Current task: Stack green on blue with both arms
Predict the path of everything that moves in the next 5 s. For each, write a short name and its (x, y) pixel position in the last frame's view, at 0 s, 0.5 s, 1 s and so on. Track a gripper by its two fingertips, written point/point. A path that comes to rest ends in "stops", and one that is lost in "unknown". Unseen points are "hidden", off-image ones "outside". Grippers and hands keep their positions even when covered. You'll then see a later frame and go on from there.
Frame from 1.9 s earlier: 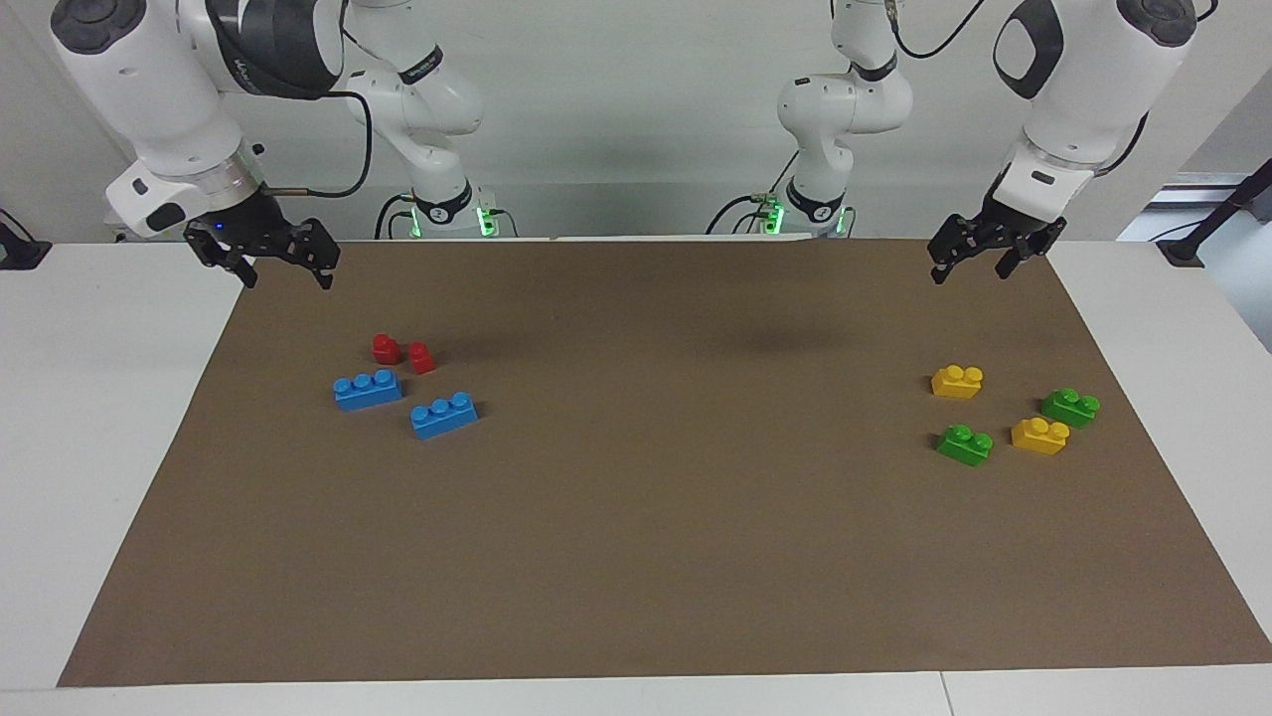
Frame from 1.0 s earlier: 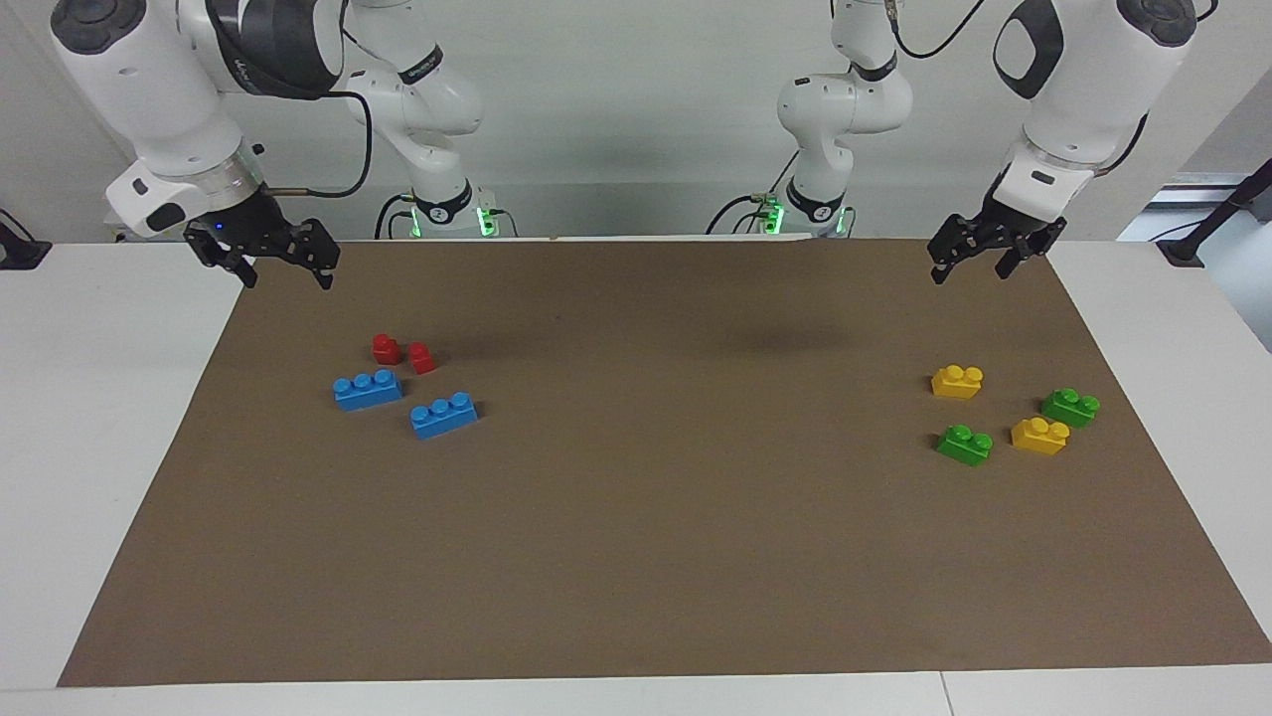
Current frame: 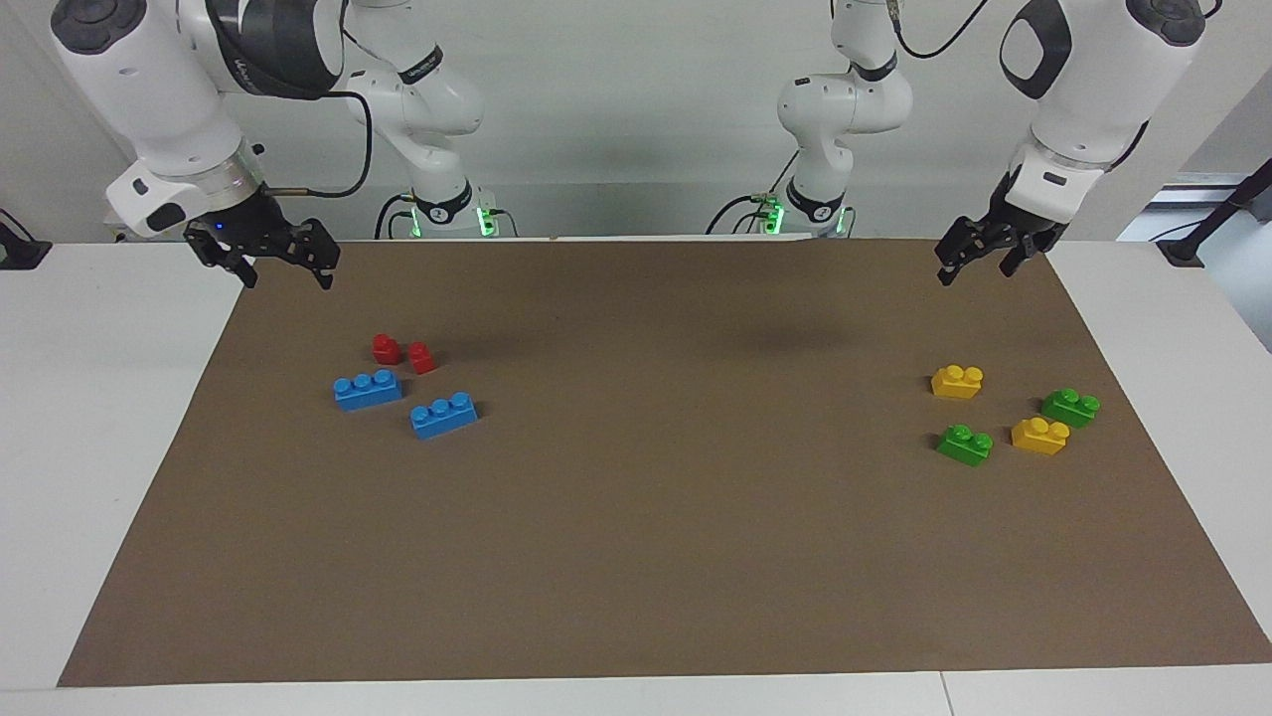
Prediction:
robot's left gripper: (951, 280)/(1006, 270) (958, 312)/(993, 283) (973, 370)/(992, 331) (988, 417)/(998, 375) (991, 454)/(993, 409) (986, 470)/(985, 424) (982, 470)/(981, 425) (989, 468)/(985, 423) (981, 471)/(976, 425) stops
robot's right gripper: (255, 282)/(325, 284) (256, 287)/(325, 291) (293, 331)/(342, 358) (379, 344)/(401, 386) (388, 355)/(407, 398) (385, 364)/(403, 406) (390, 369)/(406, 411) (401, 382)/(415, 424) (404, 393)/(417, 436) (418, 398)/(431, 440) (418, 400)/(429, 442)

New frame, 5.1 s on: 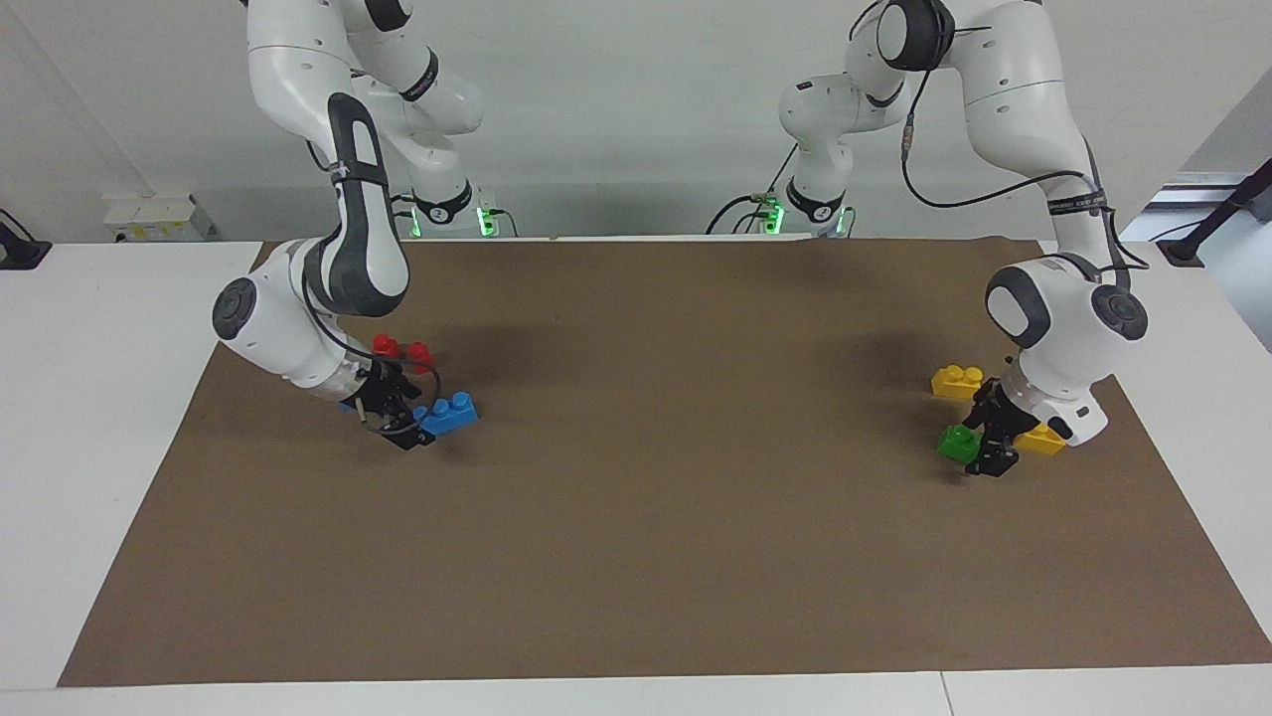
long blue brick: (443, 416) (443, 416) (447, 411) (480, 395) (539, 370) (604, 349) (639, 347) (642, 353) (642, 355) (645, 358) (649, 362)
green brick: (964, 445) (964, 444) (962, 445) (952, 418) (916, 385) (844, 365) (783, 349) (764, 343) (753, 345) (728, 343) (700, 337)
robot's left gripper: (978, 471)/(974, 429) (975, 464)/(972, 440) (971, 466)/(969, 449) (967, 437)/(967, 420) (924, 394)/(921, 376) (832, 379)/(827, 360) (780, 358)/(775, 340) (781, 359)/(776, 342) (765, 362)/(759, 345) (734, 356)/(727, 340) (714, 352)/(707, 338)
robot's right gripper: (418, 401)/(429, 443) (420, 403)/(430, 442) (431, 417)/(435, 432) (448, 399)/(452, 416) (534, 363)/(538, 381) (600, 344)/(606, 360) (630, 347)/(633, 363) (620, 355)/(622, 371) (626, 355)/(628, 370) (635, 356)/(636, 371) (635, 360)/(636, 375)

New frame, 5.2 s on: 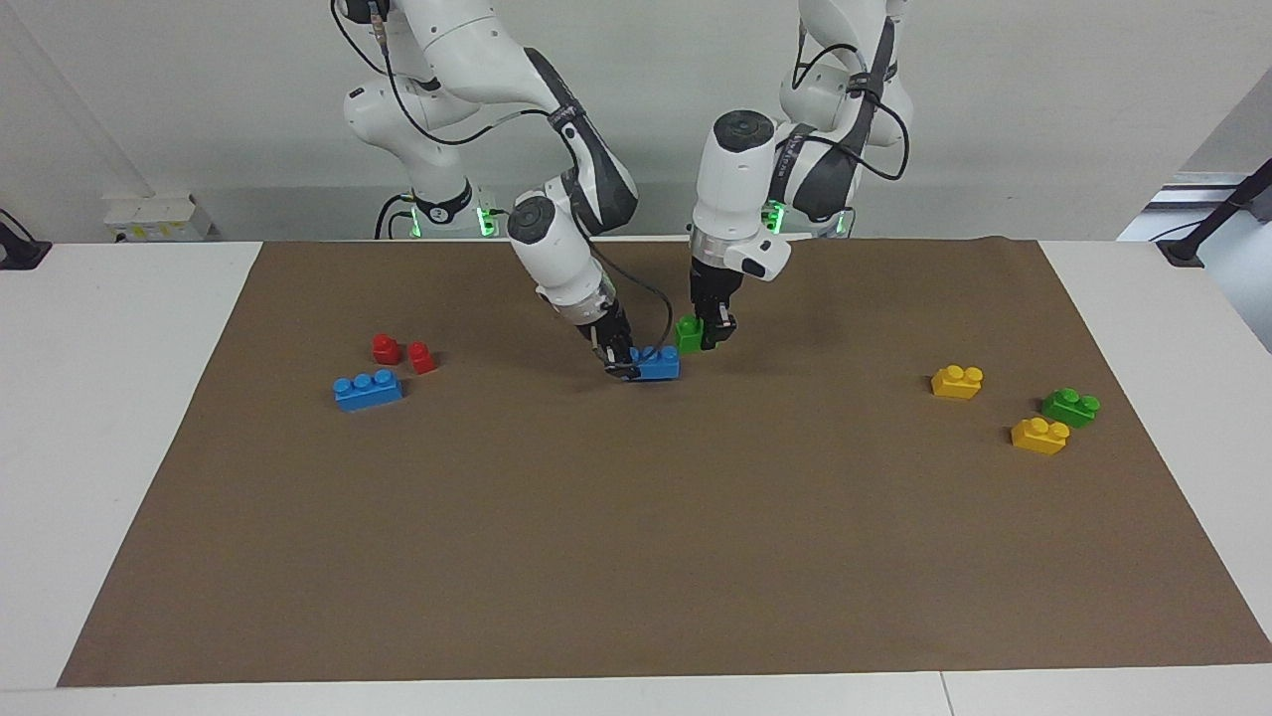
green brick: (694, 334) (683, 330) (674, 328) (666, 336) (660, 340) (657, 345) stops
robot's left gripper: (708, 349)/(702, 335) (695, 346)/(689, 332) (684, 347)/(680, 334) (678, 353)/(674, 340) (668, 355)/(664, 342) (667, 357)/(664, 344) (671, 367)/(668, 353) (673, 372)/(670, 352) (709, 386)/(703, 348) (790, 411)/(786, 370) (857, 420)/(872, 380)

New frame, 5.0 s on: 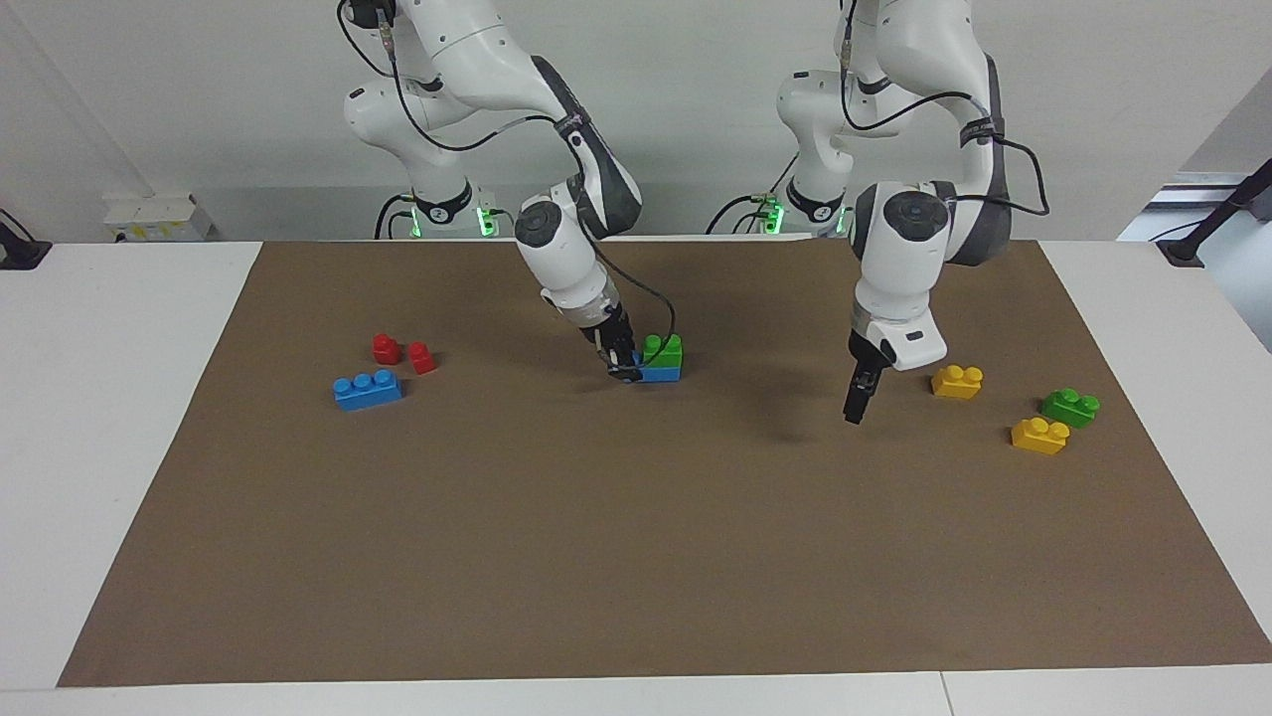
robot's left gripper: (857, 420)/(872, 380) (916, 405)/(956, 375) (944, 377)/(999, 362) (947, 333)/(1008, 323) (943, 313)/(1006, 308) (943, 312)/(1007, 307) (951, 318)/(1015, 313) stops
robot's right gripper: (637, 365)/(638, 379) (629, 358)/(628, 395) (564, 365)/(565, 410) (475, 369)/(485, 412) (378, 341)/(411, 374) (347, 327)/(390, 353) (347, 328)/(390, 353) (321, 329)/(377, 341) (293, 282)/(357, 288) (279, 265)/(345, 270) (268, 266)/(338, 270)

